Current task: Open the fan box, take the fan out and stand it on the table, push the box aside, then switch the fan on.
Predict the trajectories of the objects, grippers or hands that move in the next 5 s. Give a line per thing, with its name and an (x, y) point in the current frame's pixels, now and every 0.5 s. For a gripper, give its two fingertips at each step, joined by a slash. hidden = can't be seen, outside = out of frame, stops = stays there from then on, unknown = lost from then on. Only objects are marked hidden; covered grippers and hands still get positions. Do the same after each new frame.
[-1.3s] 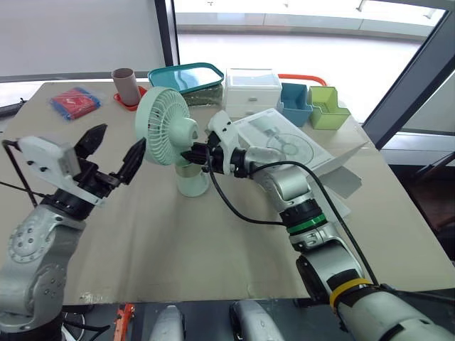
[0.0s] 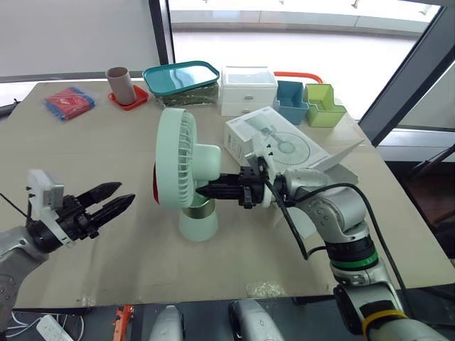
mint green desk fan: (186, 171) (182, 175) (179, 179) (177, 183) stops
left gripper: (122, 183)/(135, 195) (148, 194)/(154, 200) (167, 202)/(168, 205) (172, 207)/(173, 210) (178, 210)/(179, 213) (181, 211)/(182, 214) (183, 212)/(183, 215) stops
right gripper: (198, 180)/(195, 190) (194, 183)/(191, 193) (191, 186)/(188, 197) (191, 188)/(188, 200) stops

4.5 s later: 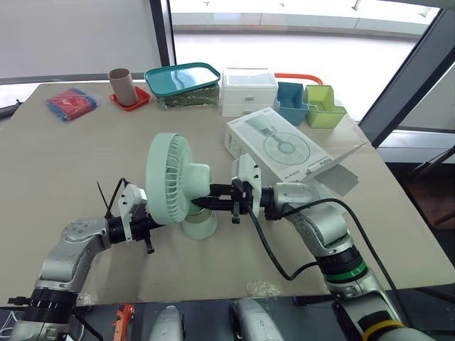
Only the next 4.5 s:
left gripper: (185, 213)/(186, 216) (185, 213)/(186, 216) (185, 213)/(186, 216) (186, 213)/(186, 215) (184, 212)/(185, 215) (172, 202)/(173, 205) (158, 191)/(158, 193) (143, 179)/(144, 181) (144, 177)/(150, 187) (145, 174)/(156, 193)
right gripper: (193, 190)/(191, 202) (193, 190)/(191, 202) (193, 190)/(191, 202) (193, 190)/(191, 202) (192, 190)/(190, 201) (204, 184)/(198, 202) (218, 176)/(209, 202) (232, 169)/(219, 203) (256, 165)/(241, 195) (279, 161)/(263, 187)

